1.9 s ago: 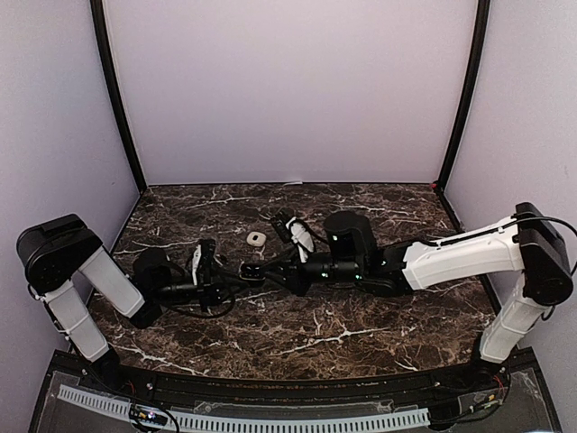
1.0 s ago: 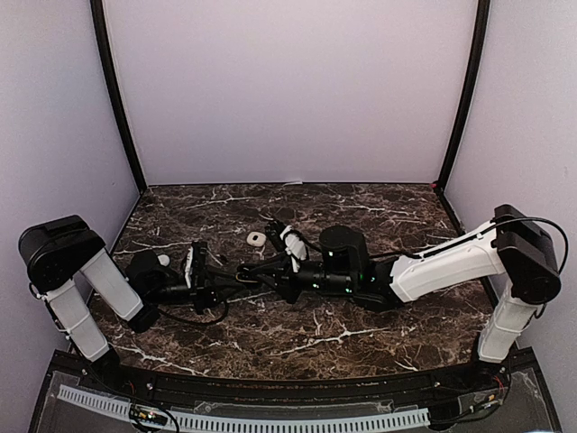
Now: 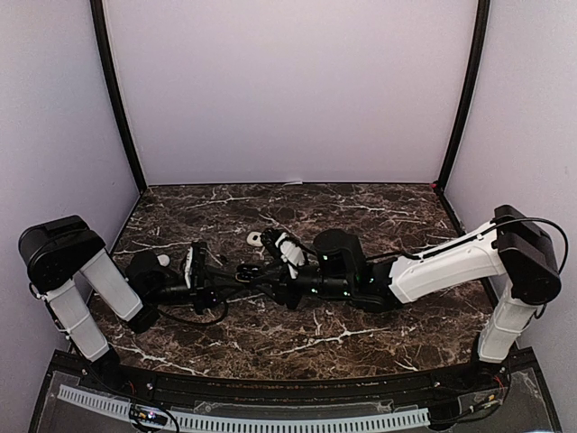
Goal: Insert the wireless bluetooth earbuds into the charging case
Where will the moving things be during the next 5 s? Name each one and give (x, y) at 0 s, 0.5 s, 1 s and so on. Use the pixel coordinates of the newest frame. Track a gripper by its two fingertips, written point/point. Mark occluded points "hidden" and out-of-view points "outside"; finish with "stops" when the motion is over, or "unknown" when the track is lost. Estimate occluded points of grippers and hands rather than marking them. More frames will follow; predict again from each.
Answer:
black charging case: (248, 274) (249, 275) (249, 277) (251, 279) (251, 281) (256, 283) (260, 284) (277, 280) stops
black earbud: (252, 272) (252, 273) (253, 275) (253, 276) (254, 278) (259, 281) (265, 281) (281, 277) (285, 277) hidden hidden
robot's left gripper: (241, 280)/(241, 287) (241, 281)/(242, 287) (242, 284)/(242, 290) (243, 285)/(244, 291) (245, 287)/(246, 293) (246, 289)/(247, 295) (251, 289)/(252, 295) (268, 284)/(270, 290) stops
robot's right gripper: (252, 282)/(260, 272) (255, 277)/(264, 265) (248, 276)/(270, 256) (240, 266)/(271, 254) (245, 270)/(272, 261) (245, 272)/(272, 263) (281, 259)/(302, 256) (303, 263)/(324, 262) (295, 270)/(309, 271) (276, 278)/(299, 279) (274, 279)/(304, 279)

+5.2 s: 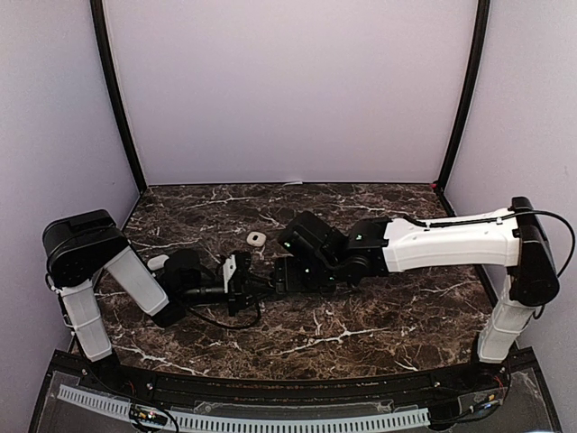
robot's right gripper: (274, 281)/(305, 281) (275, 280)/(303, 281) (274, 280)/(299, 280) (277, 281)/(297, 281) (278, 279)/(296, 280) (280, 276)/(297, 277) (278, 276)/(297, 277) (274, 276)/(295, 277) (279, 279)/(295, 279) (285, 276)/(299, 276) (286, 277)/(300, 277)

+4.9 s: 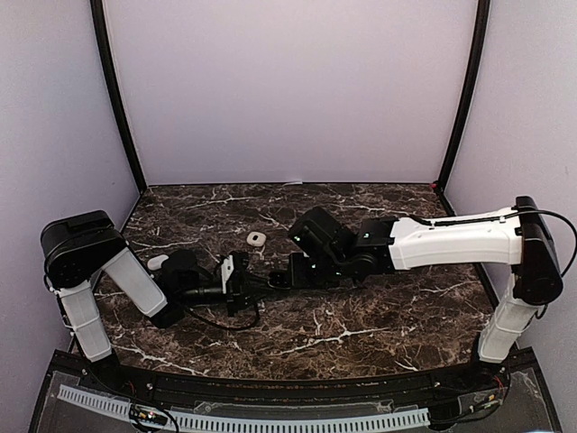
black charging case: (279, 281) (271, 272) (258, 260) (250, 252) (250, 251) (250, 251) (250, 251) (254, 251) (274, 255) (300, 251) (306, 256)
black earbud: (284, 279) (276, 271) (263, 259) (255, 251) (255, 250) (255, 250) (255, 250) (260, 250) (280, 253) (305, 250) (312, 255)
robot's left gripper: (271, 284)/(272, 291) (258, 275)/(259, 281) (236, 251)/(239, 256) (241, 259)/(242, 264) (241, 259)/(240, 265) (243, 257)/(241, 263) (242, 257)/(241, 263) (242, 257)/(241, 263) (241, 258)/(241, 268) (211, 228)/(234, 232) (202, 252)/(223, 252)
robot's right gripper: (287, 276)/(300, 277) (293, 269)/(309, 266) (302, 263)/(318, 255) (280, 274)/(286, 263) (271, 276)/(273, 263) (261, 275)/(262, 265) (258, 273)/(260, 263) (256, 271)/(258, 260) (269, 273)/(270, 267) (310, 266)/(312, 260) (312, 272)/(315, 267)

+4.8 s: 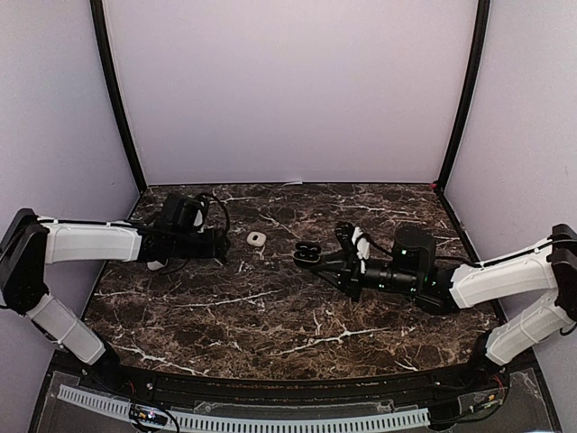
black charging case: (307, 253) (304, 262) (304, 262) (303, 263) (303, 264) (303, 264) (302, 268) stops
black earbud: (313, 253) (309, 261) (309, 262) (308, 262) (308, 263) (308, 263) (307, 267) stops
robot's left gripper: (204, 244)/(227, 243) (200, 250)/(213, 250) (214, 252)/(221, 252) (217, 265)/(222, 265) (214, 266)/(218, 266) (214, 252)/(224, 253) (219, 259)/(227, 260) (214, 270)/(223, 271) (209, 274)/(224, 270) (211, 275)/(223, 268) (213, 276)/(220, 272)
robot's right gripper: (313, 268)/(315, 263) (310, 275)/(312, 270) (310, 276)/(312, 271) (310, 277)/(312, 272) (309, 278)/(312, 272) (309, 278)/(311, 273) (309, 281)/(311, 276) stops

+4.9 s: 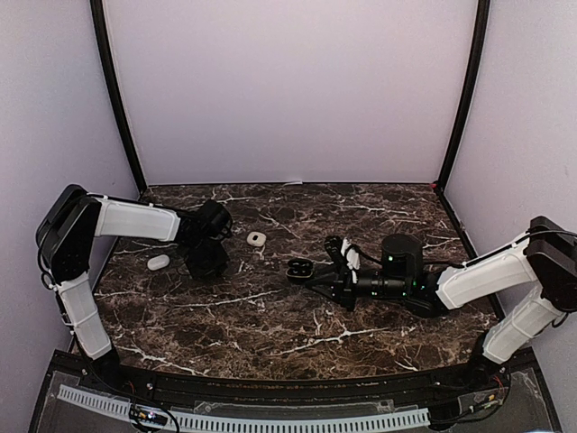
black charging case: (299, 271) (298, 272) (297, 272) (295, 264) (294, 255) (295, 251) (297, 249) (299, 248) (301, 246) (300, 253) (298, 265)
black earbud: (305, 270) (303, 271) (302, 272) (301, 263) (300, 254) (301, 250) (302, 247) (305, 246) (306, 245) (306, 251) (304, 264)
robot's left gripper: (212, 276)/(220, 272) (216, 274)/(219, 272) (221, 252)/(224, 250) (255, 231)/(259, 231) (270, 226)/(275, 226) (282, 231)/(287, 233) (285, 237)/(289, 238) (285, 240)/(296, 244) (281, 243)/(305, 251) (259, 230)/(280, 231) (227, 265)/(246, 269)
robot's right gripper: (307, 284)/(309, 278) (307, 284)/(309, 278) (304, 286)/(306, 280) (301, 281)/(303, 276) (300, 270)/(302, 265) (300, 262)/(303, 258) (301, 262)/(303, 257) (303, 261)/(306, 257) (304, 260)/(307, 256) (306, 262)/(309, 258) (305, 279)/(307, 274)

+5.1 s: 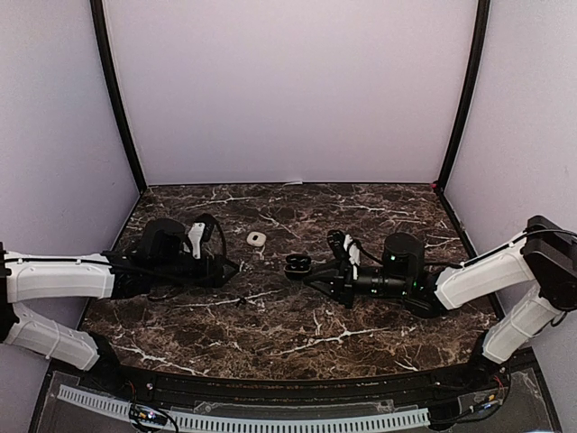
robot's left gripper: (222, 267)/(239, 269) (235, 268)/(252, 272) (240, 279)/(257, 286) (235, 294)/(248, 301) (239, 303)/(246, 307) (239, 303)/(243, 305) (243, 269)/(245, 270) (239, 279)/(258, 286) (240, 295)/(254, 305) (242, 299)/(248, 304) (242, 298)/(246, 301)

